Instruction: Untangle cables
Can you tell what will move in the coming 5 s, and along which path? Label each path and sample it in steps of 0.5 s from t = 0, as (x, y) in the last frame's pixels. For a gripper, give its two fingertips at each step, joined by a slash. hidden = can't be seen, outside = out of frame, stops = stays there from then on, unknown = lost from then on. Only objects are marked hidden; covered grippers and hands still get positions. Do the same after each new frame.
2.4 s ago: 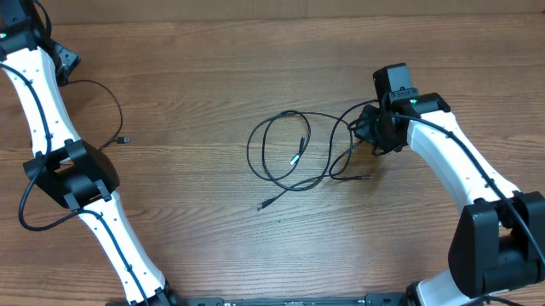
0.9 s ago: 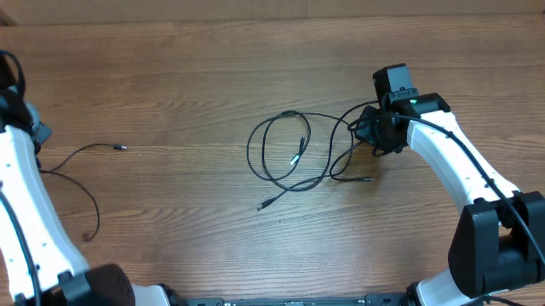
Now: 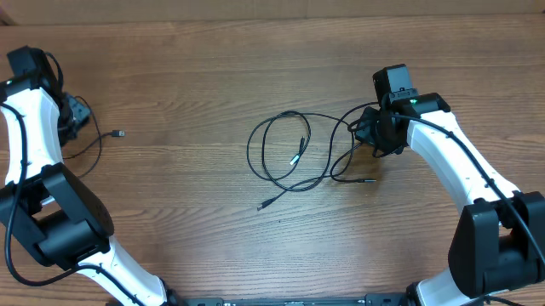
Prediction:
thin black cable with white tag: (75, 145) (73, 138) (72, 134) (77, 127) stops
black cable with silver plugs: (317, 148) (317, 148) (317, 148) (317, 149) (317, 149) (317, 149) (317, 149) (317, 149) (310, 149) (307, 151) (306, 151)
robot's left gripper: (65, 139)/(75, 129) (53, 170)/(54, 169) (59, 184)/(70, 171) (71, 138)/(84, 120) (31, 99)/(47, 81) (57, 154)/(71, 141) (63, 176)/(76, 164) (41, 133)/(56, 111) (148, 83)/(173, 69) (239, 73)/(275, 75) (279, 86)/(311, 91)
robot's right gripper: (364, 137)/(378, 143) (365, 139)/(379, 144) (365, 139)/(379, 145) (365, 141)/(379, 146) (365, 139)/(379, 145) (365, 139)/(379, 145) (365, 139)/(379, 145) (365, 139)/(379, 145) (327, 138)/(346, 140) (338, 140)/(361, 144) (323, 144)/(345, 146)

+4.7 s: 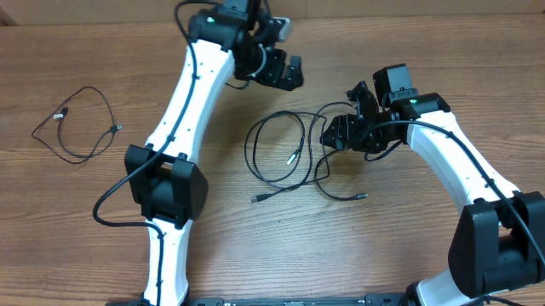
black cable with silver plugs: (306, 151) (306, 151) (306, 151) (305, 151) (304, 151) (272, 124) (196, 59) (218, 58) (227, 61) (207, 106) (204, 153)
black USB cable with black plugs: (287, 156) (287, 156) (287, 156) (286, 156) (286, 155) (271, 145) (232, 122) (234, 124) stops
robot's left gripper: (266, 75)/(302, 81) (288, 103)/(318, 104) (301, 114)/(326, 116) (306, 116)/(328, 123) (311, 125)/(318, 127) (274, 82)/(274, 82) outside outside outside (191, 69)/(191, 69) (190, 152)/(190, 152)
robot's right gripper: (324, 143)/(346, 145) (323, 145)/(345, 146) (327, 145)/(348, 146) (327, 145)/(348, 146) (327, 145)/(348, 146) (336, 147)/(357, 149) (341, 144)/(367, 146) (310, 120)/(335, 122) (316, 132)/(343, 134) (318, 133)/(346, 135) (321, 134)/(349, 136)

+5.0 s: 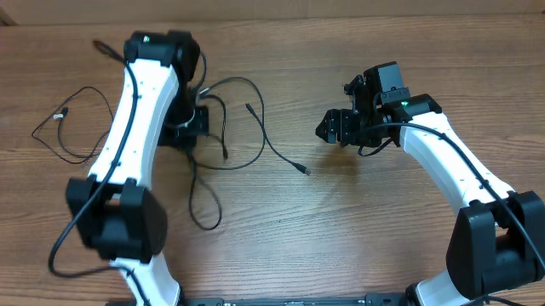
black cable with silver plugs: (204, 153) (207, 166) (207, 165) (208, 164) (207, 137) (216, 75) (223, 58) (227, 51) (234, 49) (164, 57) (87, 96)
black USB cable with black plugs: (232, 128) (232, 128) (232, 128) (232, 128) (233, 124) (239, 98) (237, 101) (228, 119) (225, 122) stops
robot's left gripper: (190, 152)/(190, 152) (187, 177)/(188, 177) (186, 183)/(192, 182) (186, 181)/(196, 180) (190, 169)/(191, 169) (223, 52)/(223, 52) (225, 39)/(225, 39) (229, 22)/(229, 22) (230, 7)/(230, 7) (156, 11)/(156, 11) (20, 61)/(20, 61)
robot's right gripper: (321, 134)/(349, 136) (321, 135)/(349, 138) (322, 139)/(350, 140) (322, 139)/(350, 140) (322, 140)/(350, 140) (326, 142)/(355, 142) stops

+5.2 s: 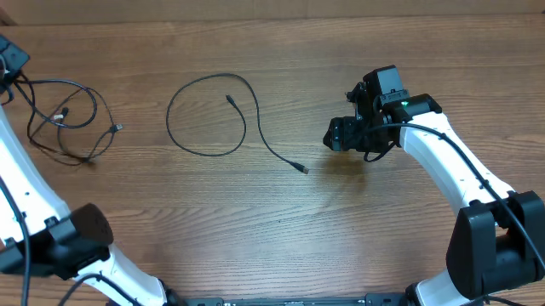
black cable with silver plugs: (58, 115) (72, 121) (77, 127) (78, 132) (77, 133) (77, 133) (78, 133) (82, 131) stops
robot's left gripper: (4, 72)/(4, 71) (36, 99)/(36, 99) (6, 128)/(35, 100) (42, 121)/(70, 91) (86, 89)/(86, 89) (60, 76)/(60, 76) (101, 109)/(101, 109) (117, 97)/(117, 97) (106, 55)/(125, 41) (219, 85)/(247, 84) (237, 113)/(266, 116)
robot's right gripper: (329, 144)/(358, 144) (329, 144)/(358, 145) (329, 145)/(358, 146) (329, 145)/(358, 146) (329, 146)/(359, 147) (330, 148)/(359, 149) (330, 150)/(360, 151) (331, 151)/(360, 153) (330, 150)/(360, 151) (331, 149)/(359, 151) (354, 153)/(387, 163)

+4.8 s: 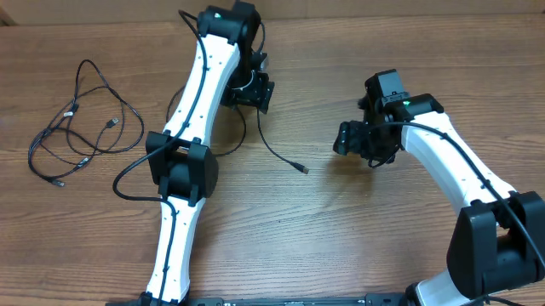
black USB cable with black plugs: (225, 122) (225, 122) (225, 122) (225, 122) (224, 121) (222, 118) (214, 108) stops
robot's left gripper: (236, 108)/(265, 112) (229, 163)/(260, 167) (250, 151)/(283, 142) (284, 169)/(316, 160) (276, 170)/(307, 161) (285, 171)/(285, 170) (221, 120)/(222, 120) (213, 128)/(241, 126) (218, 118)/(246, 117) (234, 122)/(246, 122) (236, 125)/(240, 125)
robot's right gripper: (340, 151)/(370, 157) (357, 155)/(396, 167) stops

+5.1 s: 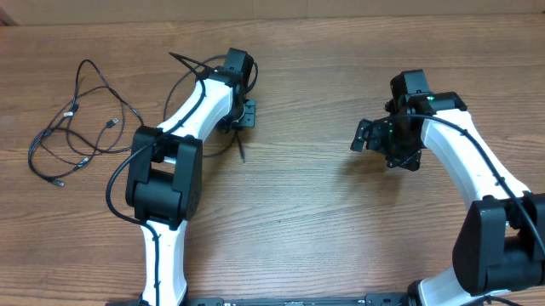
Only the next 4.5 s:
black USB cable with black plugs: (212, 110) (207, 106) (189, 116) (149, 144) (142, 150) (136, 155) (132, 156) stops
robot's left gripper: (237, 125)/(238, 125) (225, 110)/(225, 110) (164, 110)/(164, 110) (53, 175)/(53, 175) outside (62, 154)/(82, 131) (135, 132)/(166, 116) (193, 125)/(218, 122) (192, 132)/(213, 129) (190, 137)/(190, 137)

